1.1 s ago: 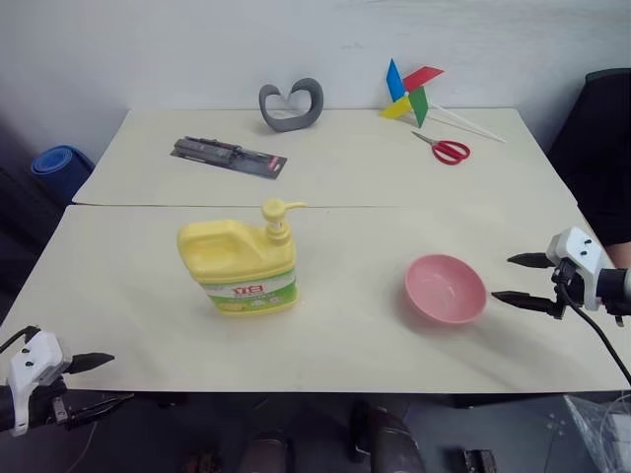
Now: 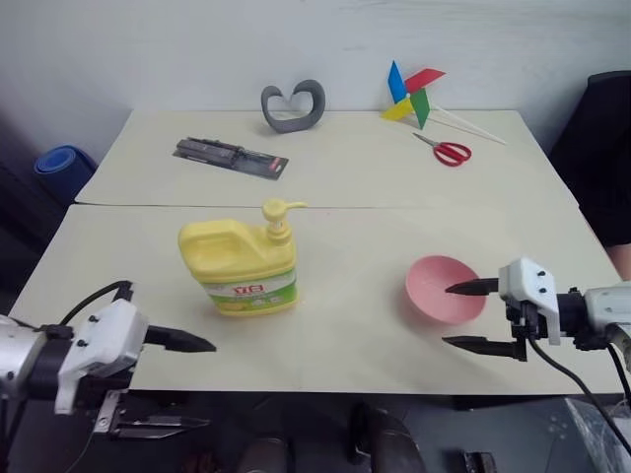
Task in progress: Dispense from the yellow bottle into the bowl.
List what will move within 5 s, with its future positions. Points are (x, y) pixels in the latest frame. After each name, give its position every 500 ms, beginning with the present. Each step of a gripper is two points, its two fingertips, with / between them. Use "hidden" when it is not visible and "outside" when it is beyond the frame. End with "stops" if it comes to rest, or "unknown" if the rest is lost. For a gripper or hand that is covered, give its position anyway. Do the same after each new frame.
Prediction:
pink bowl: (445, 290) (444, 290) (443, 290) (408, 252) (326, 200) (307, 209) (295, 200) (294, 197) (294, 193) (298, 200) (303, 207)
left gripper: (217, 349)/(211, 422) (258, 311)/(255, 376) (272, 305)/(267, 369) (252, 243)/(251, 306) (220, 160)/(220, 195) (249, 196)/(249, 201) (260, 198)/(260, 203) (261, 200)/(261, 205) (259, 202)/(259, 207) (255, 200)/(255, 205) (251, 199)/(251, 204)
right gripper: (445, 290)/(442, 339) (431, 303)/(423, 337) (429, 310)/(421, 317) (405, 277)/(396, 286) (336, 226)/(331, 240) (321, 234)/(319, 249) (313, 227)/(312, 242) (313, 225)/(312, 240) (313, 226)/(313, 239) (316, 232)/(317, 244) (319, 238)/(320, 250)

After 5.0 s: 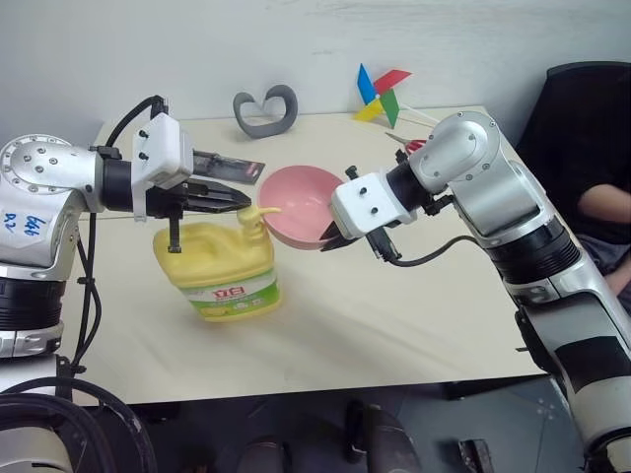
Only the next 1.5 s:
pink bowl: (303, 207) (330, 229) (363, 257) (377, 268)
left gripper: (251, 199)/(251, 204) (196, 215)/(200, 240) (124, 235)/(132, 287) (89, 242)/(102, 309)
right gripper: (319, 238)/(320, 250) (342, 260)/(342, 270) (370, 286)/(370, 295) (380, 299)/(379, 306)

